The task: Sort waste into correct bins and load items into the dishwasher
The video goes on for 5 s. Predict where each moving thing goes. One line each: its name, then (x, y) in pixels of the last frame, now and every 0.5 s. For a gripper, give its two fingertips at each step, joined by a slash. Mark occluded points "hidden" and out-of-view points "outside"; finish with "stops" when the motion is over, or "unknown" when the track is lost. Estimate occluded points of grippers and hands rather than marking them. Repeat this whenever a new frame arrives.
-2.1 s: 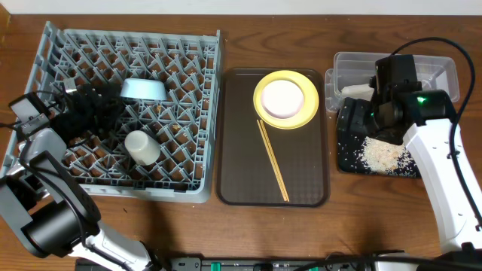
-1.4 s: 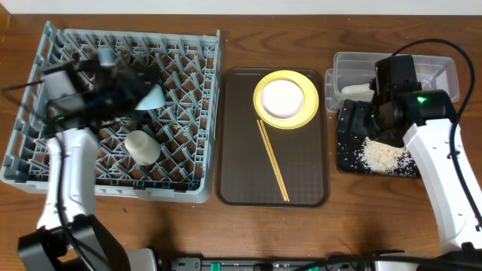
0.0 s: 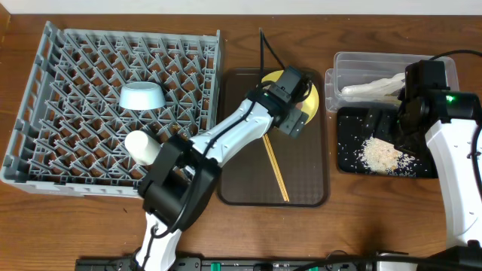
pale pink bowl: hidden hidden hidden (265, 96) (221, 70) (193, 56) (188, 60) (178, 66) hidden hidden hidden
yellow plate: (286, 99) (283, 101) (271, 104) (257, 109) stops
robot's left gripper: (272, 105)/(297, 123) (275, 117)/(283, 123) (271, 127)/(275, 130) (274, 123)/(275, 123) (240, 72)/(241, 72) (199, 49)/(200, 49) (185, 51)/(186, 50) (162, 58)/(165, 50) (138, 62)/(142, 48) (160, 71)/(182, 61) (219, 138)/(249, 134)

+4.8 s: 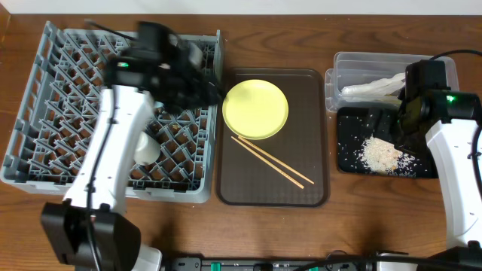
yellow plate: (255, 109) (255, 109) (255, 109) (255, 109) (255, 109) (255, 109) (255, 109) (257, 107) (261, 104) (265, 101) (265, 101)
wooden chopstick: (267, 162) (267, 162) (267, 162) (267, 162) (266, 164) (264, 168) (264, 169) (260, 164) (252, 155) (244, 146) (207, 124)
wooden chopstick: (276, 160) (276, 160) (276, 160) (276, 160) (276, 160) (276, 160) (276, 160) (276, 162) (276, 166) (276, 170) (276, 170)
robot's left gripper: (200, 105)/(229, 102) (236, 155)/(266, 151) (241, 165)/(271, 159) (245, 168)/(273, 160) (245, 172)/(272, 164) (253, 171)/(267, 167) (257, 169)/(266, 167) (260, 168)/(264, 167) (262, 168)/(263, 168) (247, 148)/(249, 148) (205, 120)/(207, 120)

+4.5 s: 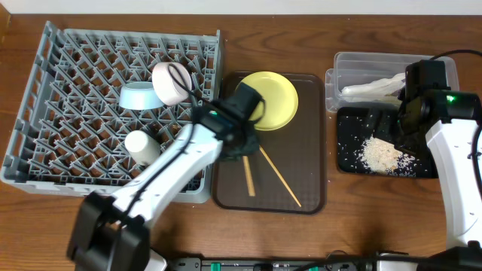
wooden chopstick: (244, 145) (205, 123) (205, 129) (206, 134) stops
wooden chopstick: (276, 170) (276, 170) (276, 170) (276, 170) (276, 170) (276, 170) (265, 163) (248, 151) (231, 139) (201, 119) (197, 134)
robot's left gripper: (244, 147)/(245, 147) (205, 120)/(207, 120) (201, 120)/(205, 121) (202, 120)/(221, 125) (248, 150)/(270, 148) (258, 167)/(279, 164) (265, 168)/(272, 167) (265, 163)/(267, 163) (236, 134)/(238, 134) (201, 108)/(203, 109) (190, 102)/(205, 105)

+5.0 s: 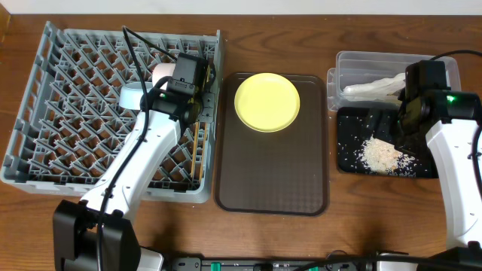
yellow plate: (267, 102) (267, 102) (267, 102) (267, 102) (267, 105) (264, 116) (262, 122) (264, 105) (218, 78) (207, 69) (205, 78)
robot's left gripper: (190, 102)/(205, 105) (220, 112)/(245, 120) (248, 81)/(273, 91) (269, 111)/(292, 127) (275, 126)/(286, 135) (293, 141)/(294, 142) (286, 147)/(287, 147) (290, 119)/(291, 120) (242, 73)/(244, 74) (217, 59)/(218, 59) (213, 62)/(214, 61)

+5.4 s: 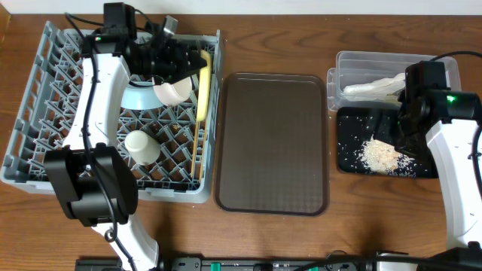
robot's left gripper: (196, 67)/(205, 62) (166, 80)/(190, 69) (133, 119)/(170, 113) (129, 136)/(167, 130) (122, 159)/(164, 153) stops
robot's right gripper: (367, 135)/(406, 151) (363, 121)/(401, 136) (334, 94)/(373, 97) (341, 126)/(380, 130) (351, 148)/(392, 151) (351, 150)/(393, 153) (357, 146)/(401, 144) (359, 148)/(405, 145) (352, 152)/(396, 147) (348, 157)/(391, 152) (348, 157)/(391, 152)

